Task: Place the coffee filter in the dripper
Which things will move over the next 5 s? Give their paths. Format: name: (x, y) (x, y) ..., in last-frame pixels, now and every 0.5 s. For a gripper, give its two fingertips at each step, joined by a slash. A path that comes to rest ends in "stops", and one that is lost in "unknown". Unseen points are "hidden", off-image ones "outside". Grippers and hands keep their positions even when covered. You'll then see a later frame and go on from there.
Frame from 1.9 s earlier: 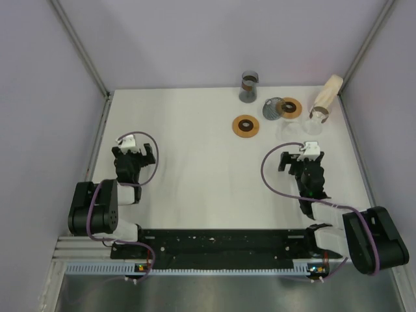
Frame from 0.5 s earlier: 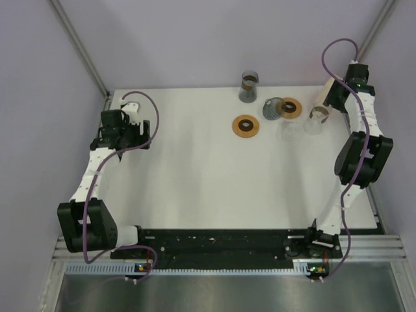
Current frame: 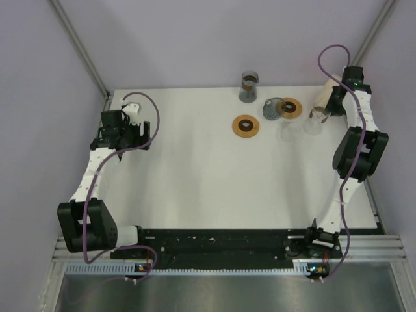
clear glass carafe with brown band: (316, 122) (313, 118) (281, 98) (256, 117) (231, 135) (215, 147) stops
wooden ring dripper holder: (246, 126) (246, 126) (246, 126) hidden hidden (246, 126) (246, 126) (246, 126) (246, 126) (248, 125) (242, 104)
robot's left gripper: (133, 140)/(150, 142) (133, 141)/(150, 143) (130, 143)/(148, 145) (131, 142)/(148, 143) (130, 142)/(148, 142) (130, 141)/(147, 142) (123, 138)/(141, 139) (121, 141)/(140, 142) (121, 141)/(139, 142) (123, 140)/(141, 142) (130, 126)/(148, 128)
robot's right gripper: (328, 114)/(331, 115) (336, 112)/(337, 112) (282, 91)/(282, 91) (225, 136)/(225, 136) (223, 137)/(223, 137) (211, 133)/(225, 130) (254, 99)/(265, 100) (250, 121)/(257, 121) (248, 122)/(253, 121) (252, 121)/(252, 121) (258, 105)/(258, 105)

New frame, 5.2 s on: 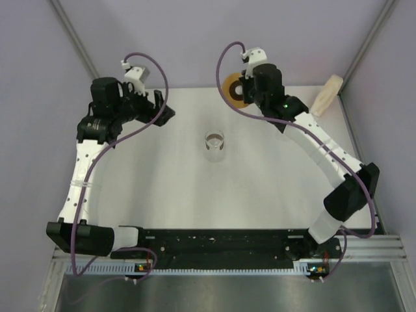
wooden ring dripper holder: (237, 90) (206, 112) (207, 112) (200, 115) (201, 121) (208, 128) (212, 127) (216, 129) (215, 134) stops
robot's left gripper: (155, 106)/(174, 112) (185, 110)/(196, 112) (196, 113)/(196, 113) (184, 110)/(185, 111) (187, 132)/(186, 134) (203, 136)/(203, 137) (203, 136)/(203, 137) (177, 99)/(187, 125) (153, 139)/(174, 147) (151, 146)/(173, 148) (152, 144)/(174, 146)
robot's right gripper: (245, 87)/(245, 87) (212, 107)/(212, 107) (212, 107)/(212, 107) (221, 103)/(242, 93) (216, 109)/(233, 102) (214, 127)/(229, 119) (212, 125)/(219, 122) (219, 124)/(227, 121) (219, 132)/(226, 129) (217, 134)/(223, 131) (212, 128)/(228, 120)

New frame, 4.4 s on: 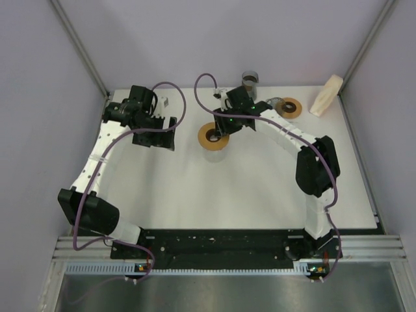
clear glass dripper cone: (289, 131) (289, 131) (289, 131) (289, 131) hidden hidden (262, 114) (227, 122) (218, 122) (206, 120) (191, 111)
robot's left gripper: (151, 146)/(173, 149) (152, 144)/(174, 146) (153, 141)/(175, 143) (154, 141)/(176, 143) (155, 139)/(177, 141) (155, 137)/(177, 139) (156, 109)/(178, 113) (181, 101)/(204, 117) (189, 109)/(204, 120) (194, 116)/(194, 116) (183, 113)/(183, 113)
robot's right gripper: (217, 134)/(224, 131) (211, 131)/(227, 124) (278, 95)/(296, 96) (287, 126)/(301, 133) (283, 126)/(289, 129) (286, 130)/(287, 130) (267, 113)/(267, 113) (229, 129)/(229, 129) (221, 127)/(220, 127) (214, 138)/(212, 124) (209, 90)/(230, 78)

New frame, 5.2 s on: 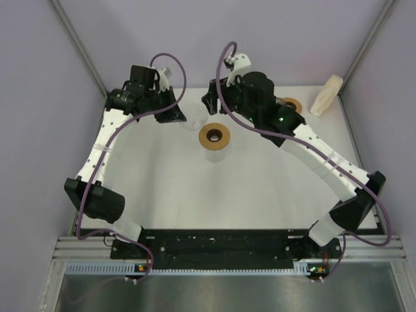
clear glass carafe with brown band: (215, 147) (215, 147) (215, 147) (215, 147) (214, 146) (213, 143) (213, 140) (212, 138) (212, 138) (211, 136) (211, 133)
wooden ring dripper holder: (214, 136) (214, 136) (214, 136) (214, 136) (214, 135) (212, 133) (212, 129) (212, 127) (211, 127) (211, 125) (210, 122)
clear glass dripper cone: (193, 116) (197, 116) (204, 120) (210, 124) (213, 127) (212, 125) (212, 122) (212, 120) (212, 119) (211, 118) (210, 115)
robot's left gripper: (185, 119)/(185, 119) (189, 118)/(189, 118) (204, 122)/(204, 122) (204, 127)/(204, 127) (205, 132)/(205, 132) (205, 129)/(205, 129) (204, 127)/(204, 127) (204, 124)/(204, 124) (198, 122)/(204, 122) (202, 118)/(202, 118) (202, 117)/(202, 117)
robot's right gripper: (203, 98)/(220, 92) (206, 112)/(207, 112) (222, 117)/(222, 116) (222, 123)/(222, 123) (223, 128)/(223, 128) (221, 125)/(221, 125) (220, 123)/(221, 123) (220, 122)/(221, 122) (221, 120)/(222, 120) stops

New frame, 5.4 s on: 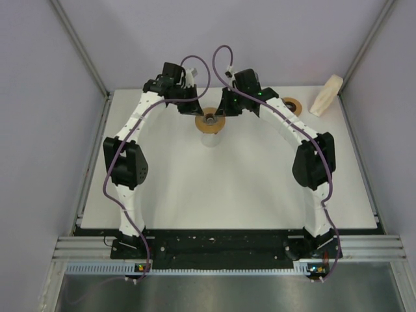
robot's left gripper: (202, 118)/(202, 118) (201, 115)/(202, 115) (198, 117)/(203, 116) (193, 119)/(204, 118) (195, 115)/(203, 114) (201, 113)/(201, 113) stops
robot's right gripper: (219, 118)/(219, 118) (219, 116)/(219, 116) (217, 118)/(222, 118) (217, 119)/(224, 118) (217, 111)/(222, 109) (216, 111)/(216, 111) stops

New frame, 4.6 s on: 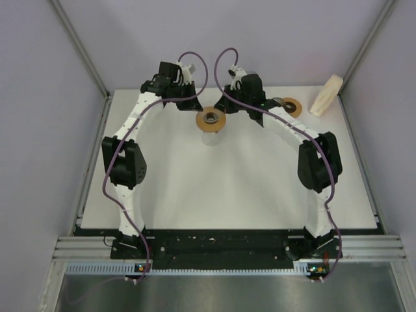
robot's left gripper: (202, 112)/(202, 112) (202, 113)/(202, 113) (201, 112)/(201, 112) (202, 116)/(202, 116) (201, 117)/(201, 117) (202, 119)/(202, 119) (200, 118)/(200, 118) (196, 121)/(203, 120) (189, 115)/(201, 114) (180, 109)/(195, 107) (157, 115)/(174, 117)
robot's right gripper: (216, 110)/(217, 110) (216, 110)/(216, 110) (214, 111)/(218, 111) (216, 117)/(224, 116) (219, 118)/(221, 117) (220, 118)/(221, 118) (217, 117)/(217, 117) (216, 115)/(217, 115) (216, 117)/(222, 116) (216, 104)/(228, 102) (307, 70)/(318, 73)

